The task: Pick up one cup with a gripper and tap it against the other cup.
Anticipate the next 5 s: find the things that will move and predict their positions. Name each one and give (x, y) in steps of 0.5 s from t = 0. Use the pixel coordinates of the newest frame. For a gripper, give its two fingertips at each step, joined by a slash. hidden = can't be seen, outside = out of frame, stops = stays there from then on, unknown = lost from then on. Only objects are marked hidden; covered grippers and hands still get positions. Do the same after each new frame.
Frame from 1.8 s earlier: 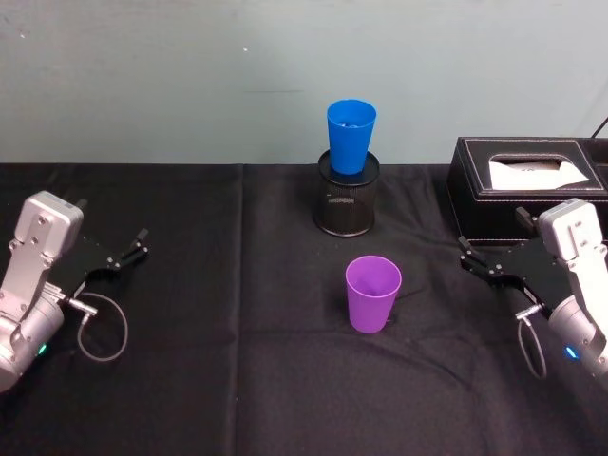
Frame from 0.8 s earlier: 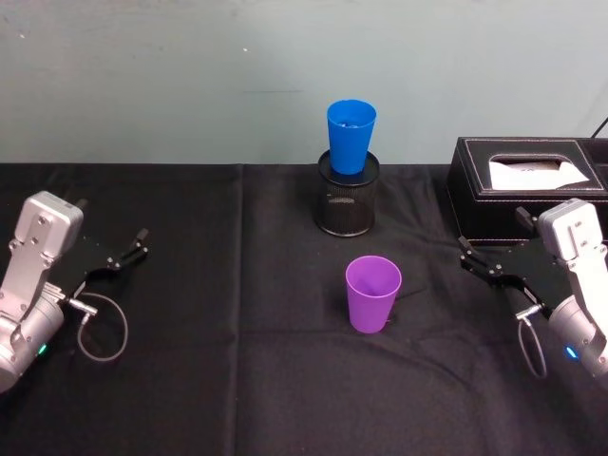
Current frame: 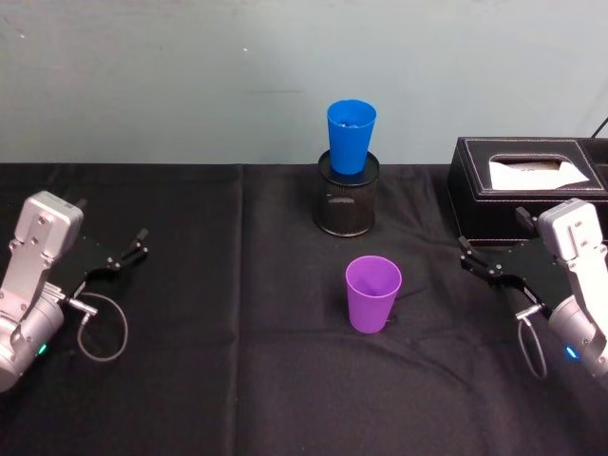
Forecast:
purple plastic cup: (372, 294) (372, 294) (372, 294) (372, 294) (372, 293) (371, 293) (371, 293) (371, 289) (369, 258) (364, 211) (362, 199)
robot's right gripper: (463, 242)/(517, 213) (463, 242)/(517, 213) (466, 241)/(521, 212) (444, 295)/(493, 261) (369, 318)/(413, 279) (349, 300)/(391, 264) (343, 292)/(385, 258) (346, 288)/(381, 260) (342, 261)/(373, 233) (338, 194)/(371, 166) (335, 192)/(367, 164)

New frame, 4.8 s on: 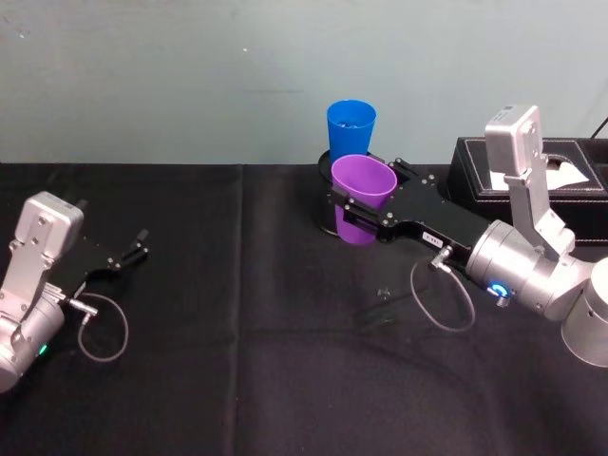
purple plastic cup: (362, 199) (362, 199) (362, 199) (362, 199) (362, 199) (362, 199) (362, 199) (362, 199) (361, 184) (361, 167) (360, 149)
robot's right gripper: (335, 191)/(367, 163) (335, 192)/(367, 164) (335, 192)/(368, 164) (336, 192)/(368, 163) (336, 192)/(368, 163) (336, 192)/(368, 164) (336, 192)/(368, 163) (336, 192)/(368, 164) (333, 193)/(364, 169) (334, 163)/(365, 141) (336, 140)/(368, 120)

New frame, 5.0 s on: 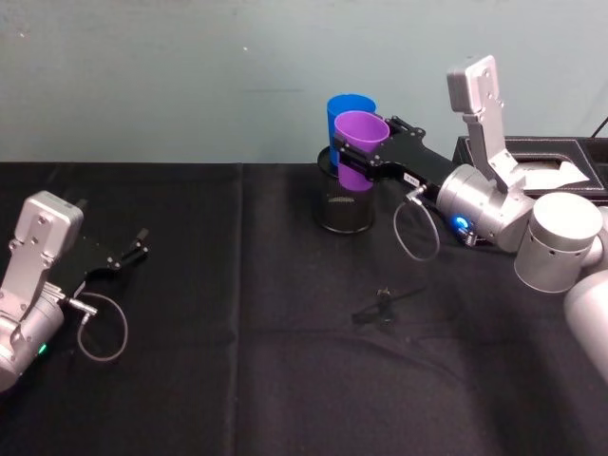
purple plastic cup: (360, 149) (357, 139) stops
robot's right gripper: (336, 140)/(368, 120) (334, 129)/(365, 110) (332, 125)/(364, 106) stops

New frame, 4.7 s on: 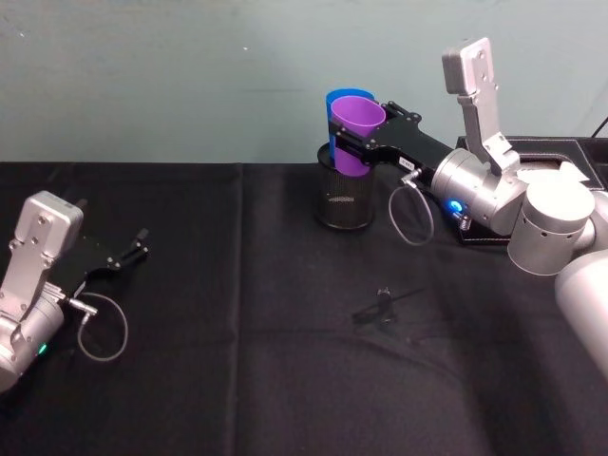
purple plastic cup: (356, 134) (353, 139) (358, 185) (367, 249) (366, 275) (365, 285) (365, 288) (364, 291) stops
robot's right gripper: (332, 124)/(364, 105) (330, 128)/(362, 108) (330, 169)/(363, 146) (344, 247)/(378, 221) (336, 279)/(368, 252) (339, 283)/(372, 257) (338, 285)/(373, 258) (330, 281)/(376, 244) (384, 229)/(440, 203) (421, 244)/(477, 226) (420, 244)/(476, 226)

